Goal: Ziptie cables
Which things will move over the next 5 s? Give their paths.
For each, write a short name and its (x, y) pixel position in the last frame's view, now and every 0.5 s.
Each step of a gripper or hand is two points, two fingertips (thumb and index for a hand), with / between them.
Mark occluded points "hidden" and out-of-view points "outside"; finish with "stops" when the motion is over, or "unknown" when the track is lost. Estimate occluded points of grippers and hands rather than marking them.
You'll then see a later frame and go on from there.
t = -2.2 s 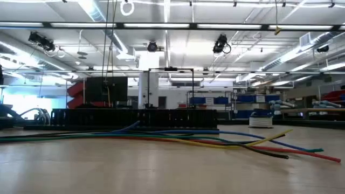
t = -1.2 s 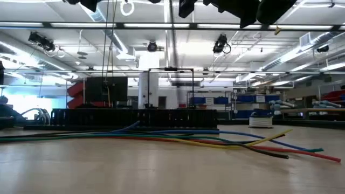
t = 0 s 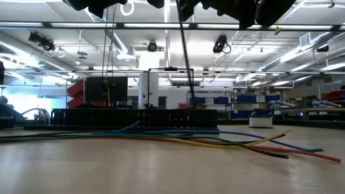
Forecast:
black cable tie strap: (185, 50) (148, 46) (111, 43) (127, 48) (142, 52) (158, 57) (156, 56) (153, 54) (150, 53) (147, 44) (142, 32)
right gripper: outside outside outside outside outside (180, 4)/(180, 7) (178, 3)/(178, 5) (176, 1)/(176, 4) (175, 0)/(175, 2) (184, 0)/(184, 3) (185, 0)/(184, 4)

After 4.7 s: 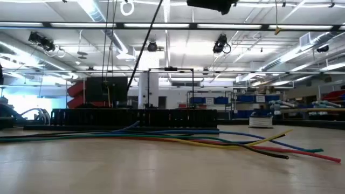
black cable tie strap: (146, 40) (140, 27) (139, 23) (140, 22) (145, 11) (160, 10) (175, 18) (184, 21) (187, 23) (188, 27) (189, 27)
left gripper: outside outside outside outside outside (194, 9)/(194, 11) (202, 15)/(202, 18) (213, 15)/(213, 18) (218, 14)/(218, 17) (221, 17)/(221, 20) (222, 18)/(222, 22)
right gripper: (188, 0)/(187, 3) (184, 0)/(183, 4) (180, 0)/(178, 7) (175, 0)/(173, 10) (175, 0)/(173, 12) (175, 0)/(177, 22) (173, 0)/(175, 28) (175, 7)/(176, 33) (173, 20)/(174, 40) (164, 33)/(165, 47) (161, 36)/(163, 48)

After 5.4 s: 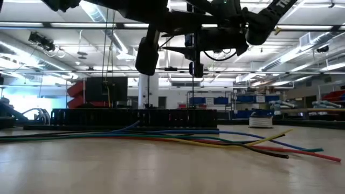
black cable tie strap: (189, 27) (189, 28) (188, 28) (180, 25) (168, 22) (155, 22) (155, 15) (152, 19) (150, 23) (153, 18) (158, 15)
right gripper: (161, 36)/(162, 48) (161, 36)/(162, 47) (161, 39)/(161, 46) (160, 41)/(160, 44) (159, 39)/(159, 42) (154, 35)/(155, 38) (162, 29)/(162, 32) (161, 35)/(162, 38) (161, 23)/(162, 27) (161, 11)/(162, 15) (162, 8)/(163, 12)

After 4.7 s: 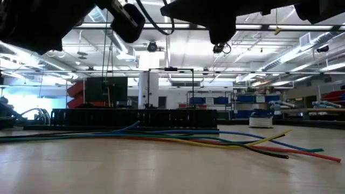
black cable tie strap: (156, 15) (159, 14) (162, 14) (164, 13) (166, 12) (166, 13) (166, 13) (165, 14) (163, 15) (162, 17) (161, 18)
right gripper: (161, 9)/(162, 13) (163, 7)/(164, 11) (165, 5)/(166, 9) (168, 3)/(169, 8) (170, 4)/(171, 8) (169, 4)/(170, 8) (169, 3)/(170, 8) (169, 3)/(170, 8) (167, 1)/(168, 5) (166, 0)/(167, 3) (165, 0)/(166, 2)

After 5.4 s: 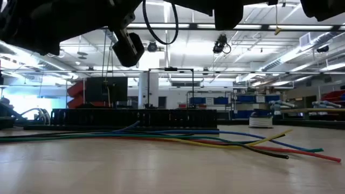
black cable tie strap: (161, 19) (162, 24) (160, 28) (165, 33) (165, 38) (165, 43) (165, 45) (165, 44) (165, 44) (165, 38) (167, 59)
left gripper: outside (160, 0)/(161, 3) (161, 0)/(160, 5) (173, 6)/(166, 12) (173, 15)/(169, 20) (173, 24)/(171, 28) (173, 28)/(173, 32) (173, 29)/(173, 32) (173, 27)/(173, 31) (171, 21)/(172, 28) (166, 9)/(171, 22)
right gripper: (163, 0)/(164, 1) (162, 0)/(163, 3) (158, 3)/(160, 8) (165, 17)/(166, 20) (166, 12)/(167, 16) (167, 8)/(168, 12) (166, 4)/(167, 9) (164, 1)/(165, 5) (164, 0)/(165, 3) (170, 2)/(171, 5) (183, 7)/(184, 11)
hand on the left: outside outside outside outside outside outside outside (293, 103)/(295, 105) (285, 104)/(287, 106) (277, 103)/(278, 105) (273, 102)/(275, 104)

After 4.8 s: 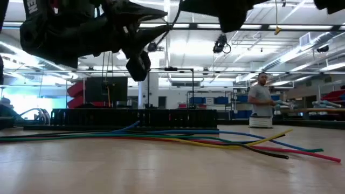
black cable tie strap: (166, 31) (168, 101) (166, 112) (164, 122) (162, 130) stops
left gripper: (168, 13)/(172, 27) (163, 3)/(168, 15) outside outside outside outside (137, 32)/(137, 34) (147, 41)/(146, 44) (154, 48)/(154, 51) stops
right gripper: (180, 5)/(180, 9) (188, 10)/(189, 15) outside outside outside outside outside outside outside outside outside

